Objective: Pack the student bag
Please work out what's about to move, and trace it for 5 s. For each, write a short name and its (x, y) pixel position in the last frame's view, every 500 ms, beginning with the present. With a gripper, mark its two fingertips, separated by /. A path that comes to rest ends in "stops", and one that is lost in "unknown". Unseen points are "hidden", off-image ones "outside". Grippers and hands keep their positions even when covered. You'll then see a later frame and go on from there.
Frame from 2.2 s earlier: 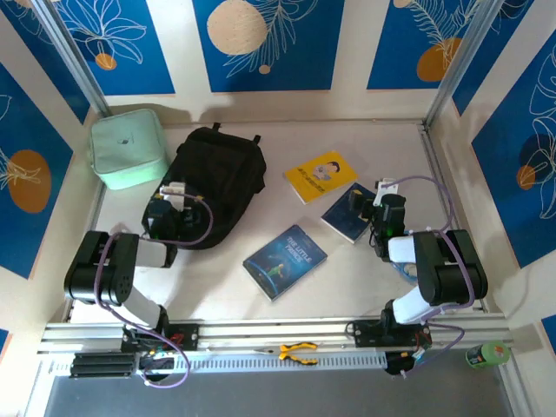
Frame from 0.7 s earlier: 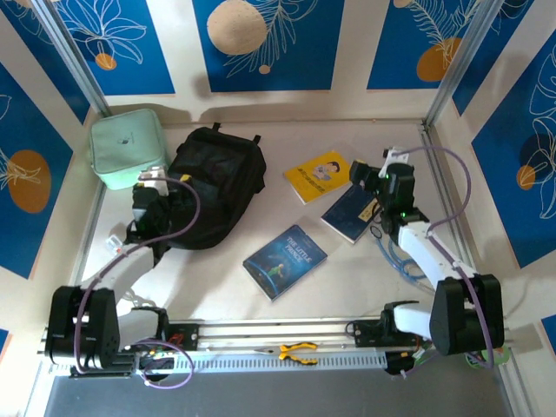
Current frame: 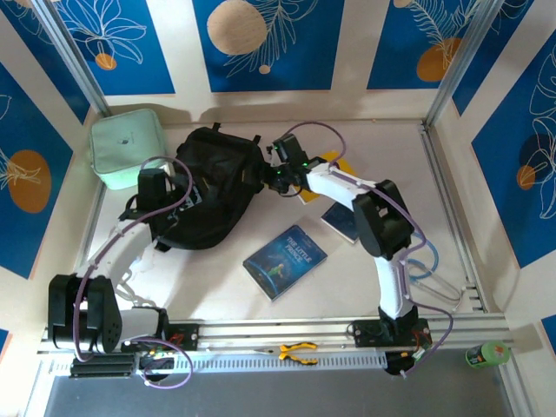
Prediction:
black backpack: (207, 189) (219, 191) (235, 195) (236, 195) (236, 195) (236, 195) (235, 195) (233, 193) (235, 183) (243, 166) (245, 169)
yellow book: (321, 176) (321, 176) (329, 176) (330, 175) (330, 175) (330, 175) (330, 175) (331, 175) (334, 174) (340, 173) (341, 172)
robot's left gripper: (176, 198)/(201, 186) (206, 212)/(225, 203) (248, 225)/(258, 221) (251, 230)/(259, 226) (259, 220)/(264, 217) (260, 218)/(263, 216) (254, 216)/(254, 216) (244, 223)/(244, 223) (226, 223)/(227, 223) (231, 211)/(241, 210) (233, 205)/(247, 199)
robot's right gripper: (248, 179)/(267, 184) (259, 195)/(262, 196) (277, 200)/(279, 200) (276, 200)/(278, 201) (275, 200)/(277, 201) (274, 201)/(276, 201) (275, 202)/(276, 202) (275, 202)/(276, 203) (281, 184)/(281, 184) (283, 175)/(284, 175) (280, 180)/(281, 180)

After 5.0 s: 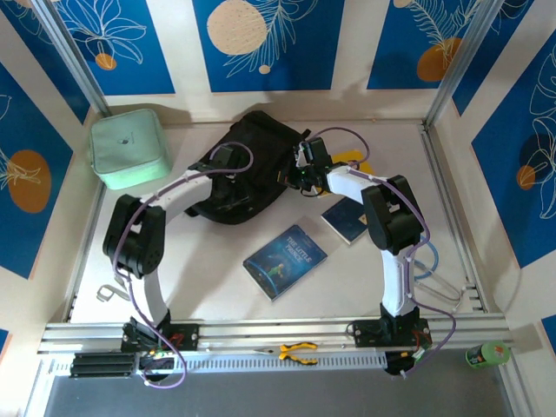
robot's left gripper: (233, 205)/(247, 199) (244, 214)/(254, 208) (248, 212)/(252, 210) (252, 208)/(252, 208) (246, 200)/(247, 200) (248, 204)/(249, 203) (229, 213)/(230, 213) (205, 219)/(205, 219) (232, 211)/(232, 211) (269, 207)/(269, 207) (256, 210)/(257, 210)
robot's right gripper: (280, 180)/(281, 180) (280, 182)/(281, 182) (280, 182)/(281, 183) (280, 183)/(281, 184) (275, 179)/(282, 183) (262, 194)/(270, 202) (263, 199)/(264, 200) (271, 198)/(271, 198) (281, 183)/(292, 191) (285, 194)/(296, 210) (284, 203)/(286, 205)

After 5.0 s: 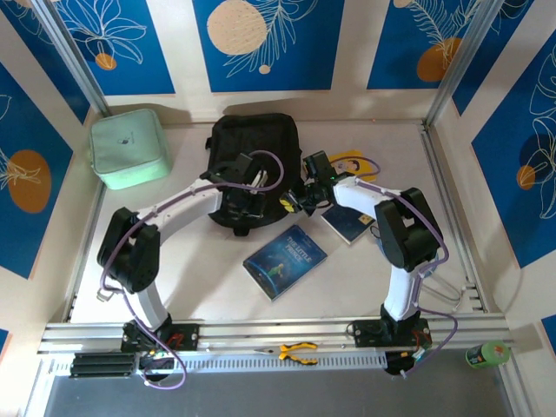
black backpack: (255, 170) (251, 165) (255, 167) (256, 167) (256, 168) (256, 167) (256, 165) (256, 164) (251, 161) (247, 159) (245, 159)
robot's left gripper: (257, 210)/(257, 210) (223, 212)/(224, 212) (268, 199)/(268, 199) (271, 204)/(272, 204) (260, 208)/(260, 208) (239, 212)/(239, 212) (227, 207)/(228, 207) (219, 189)/(220, 188) (211, 183)/(213, 183) (180, 172)/(203, 168) (177, 182)/(208, 179)
robot's right gripper: (284, 203)/(286, 205) (290, 192)/(290, 193) (303, 180)/(314, 191) (293, 197)/(307, 213) (290, 206)/(295, 211) (293, 208)/(295, 209) (294, 208)/(296, 209) (292, 202)/(293, 203) (283, 199)/(285, 200) (259, 192)/(269, 201) (283, 232)/(300, 238)

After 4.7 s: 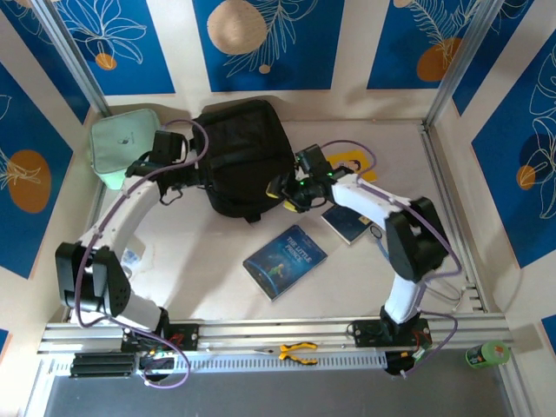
blue The Little Prince book: (285, 262) (285, 262) (291, 255) (299, 245) (299, 245) (298, 245) (298, 245) (299, 244) (295, 227) (284, 188) (264, 151)
robot's left gripper: (175, 179)/(204, 174) (180, 184)/(211, 182) (195, 193)/(223, 192) (247, 215)/(272, 218) (265, 227)/(284, 231) (268, 236)/(283, 238) (274, 239)/(285, 241) (280, 237)/(289, 236) (284, 245)/(286, 244) (275, 199)/(277, 199) (255, 160)/(256, 158)
robot's right gripper: (271, 195)/(285, 205) (283, 249)/(302, 254) (300, 248)/(319, 252) (310, 223)/(329, 229) (314, 247)/(327, 255) (315, 250)/(322, 255) (315, 250)/(321, 253) (317, 250)/(322, 253) (316, 248)/(322, 252) (318, 199)/(333, 211) (288, 177)/(298, 197)

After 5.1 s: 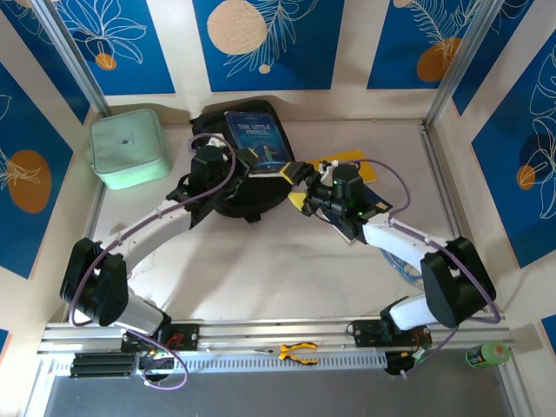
black backpack: (244, 159) (244, 159) (244, 159) (244, 159) (244, 164) (245, 175) stops
blue The Little Prince book: (260, 143) (251, 137) (256, 143) (276, 158) (301, 163) (320, 163) (337, 170) (341, 173) (337, 175) (339, 175) (349, 172)
robot's left gripper: (253, 157)/(255, 155) (249, 151)/(250, 149) (243, 153)/(244, 151) (223, 179)/(240, 165) (234, 189)/(256, 187) (252, 226)/(268, 226) (274, 211)/(286, 218) (258, 228)/(263, 236) (251, 226)/(256, 236) (255, 227)/(258, 235) (258, 212)/(258, 212)
robot's right gripper: (283, 172)/(291, 193) (268, 148)/(268, 173) (259, 155)/(259, 160) (285, 168)/(285, 170) (305, 178)/(306, 180) (325, 172)/(327, 174) (343, 181)/(344, 183) (345, 183)/(346, 185) (341, 185)/(342, 187) (341, 183)/(342, 185) (355, 185)/(356, 187)

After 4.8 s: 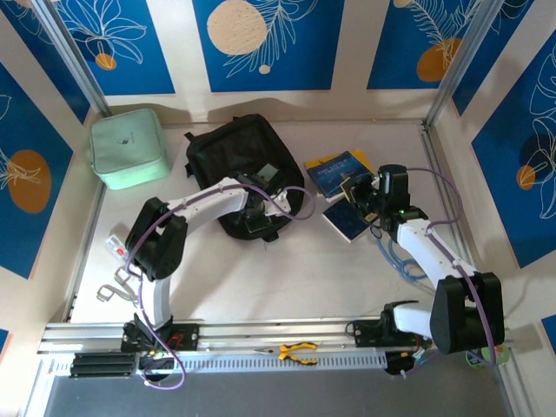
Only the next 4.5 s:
black backpack: (246, 175) (252, 179) (252, 178) (255, 181) (258, 185) (252, 180) (248, 176) stops
blue The Little Prince book: (340, 175) (362, 168) (324, 190) hidden hidden hidden hidden hidden hidden hidden
robot's left gripper: (257, 222)/(257, 223) (258, 187)/(258, 187) (264, 176)/(264, 177) (269, 181)/(269, 181) (271, 181)/(272, 181) (271, 185)/(272, 186) (266, 185)/(267, 186) (268, 190)/(269, 190) (264, 193)/(264, 194) (246, 188)/(264, 211)
robot's right gripper: (344, 185)/(345, 187) (365, 183)/(366, 185) (333, 205)/(334, 206) (301, 193)/(302, 195) (281, 190)/(282, 192) (266, 185)/(267, 186) (269, 188)/(276, 196) (269, 193)/(272, 195) (276, 191)/(282, 197) (330, 194)/(348, 207)

